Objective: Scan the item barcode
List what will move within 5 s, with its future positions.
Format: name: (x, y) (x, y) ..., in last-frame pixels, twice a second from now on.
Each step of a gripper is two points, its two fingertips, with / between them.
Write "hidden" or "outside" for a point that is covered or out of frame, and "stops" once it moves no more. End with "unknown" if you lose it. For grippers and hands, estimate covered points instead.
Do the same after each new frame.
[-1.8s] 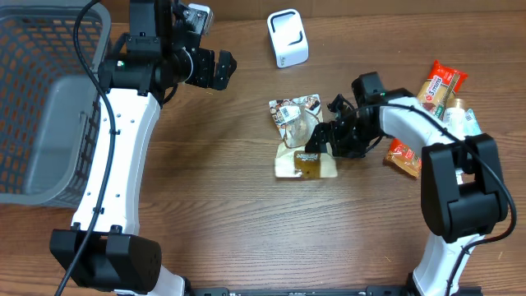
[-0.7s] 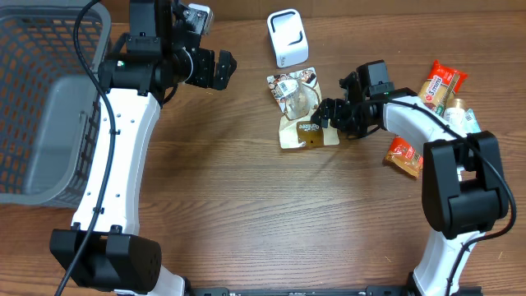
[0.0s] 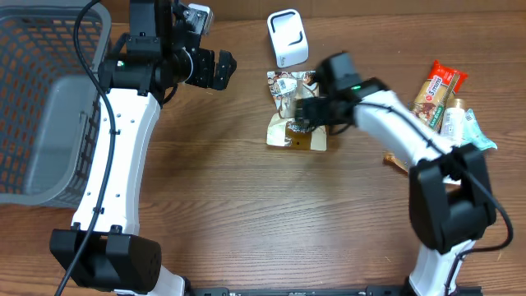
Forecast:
beige and brown snack pouch: (296, 111) (296, 111) (302, 107) (307, 105) (311, 105) (305, 109) (302, 108) (300, 109) (300, 120) (277, 142) (270, 172)
robot's right gripper: (293, 122)/(326, 115) (272, 123)/(304, 105) (279, 130)/(308, 108) (294, 130)/(312, 112) (318, 114)/(318, 113) (295, 130)/(312, 114) (270, 129)/(290, 109) (278, 118)/(280, 116) (283, 123)/(283, 123) (268, 128)/(268, 128) (292, 130)/(312, 135)

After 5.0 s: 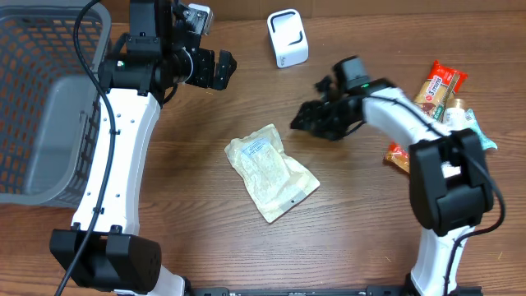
beige and brown snack pouch: (270, 172) (270, 172) (269, 172) (269, 166) (282, 151) (275, 155) (271, 153) (268, 151) (265, 150) (275, 125) (285, 101)
robot's right gripper: (292, 130)/(312, 135) (260, 151)/(281, 141) (254, 162)/(270, 150) (256, 157)/(260, 154) (271, 138)/(298, 125) (267, 162)/(293, 145) (262, 147)/(292, 133) (256, 172)/(284, 166) (261, 165)/(272, 164) (274, 160)/(283, 159) (298, 95)/(298, 95)

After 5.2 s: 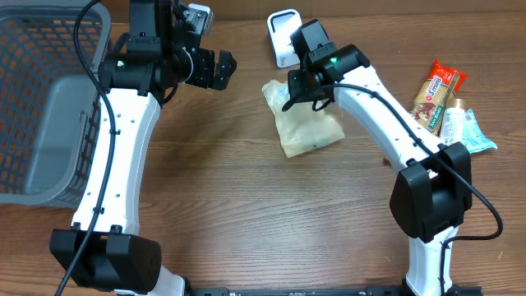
beige and brown snack pouch: (304, 118) (307, 120) (303, 118) (298, 109) (287, 71) (278, 36) (274, 42) (278, 56) (284, 62) (350, 79) (409, 133)
robot's right gripper: (303, 94)/(303, 94) (283, 110)/(318, 97) (290, 131)/(315, 118) (300, 127)/(310, 122) (296, 66)/(296, 66) (287, 27)/(287, 27) (283, 49)/(283, 49) (283, 51)/(283, 51) (292, 66)/(292, 66) (390, 86)/(390, 86) (427, 131)/(435, 133)

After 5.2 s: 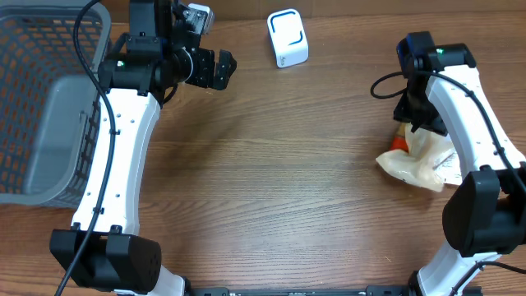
robot's left gripper: (193, 56)/(234, 65) (193, 56)/(234, 65) (193, 56)/(234, 65) (193, 56)/(234, 65) (193, 56)/(234, 66) (193, 56)/(234, 65) (193, 56)/(234, 65) (193, 56)/(234, 65) (167, 48)/(216, 60) (168, 135)/(214, 148) (175, 171)/(217, 184)
robot's right gripper: (414, 126)/(444, 133) (382, 74)/(439, 77) (377, 154)/(430, 132) (398, 92)/(461, 83) (445, 114)/(500, 118) (412, 160)/(455, 159) (401, 169)/(442, 171) stops

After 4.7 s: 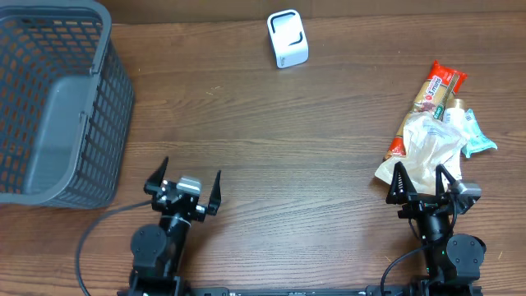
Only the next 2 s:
robot's left gripper: (172, 160)/(216, 173) (173, 170)/(217, 183) stops

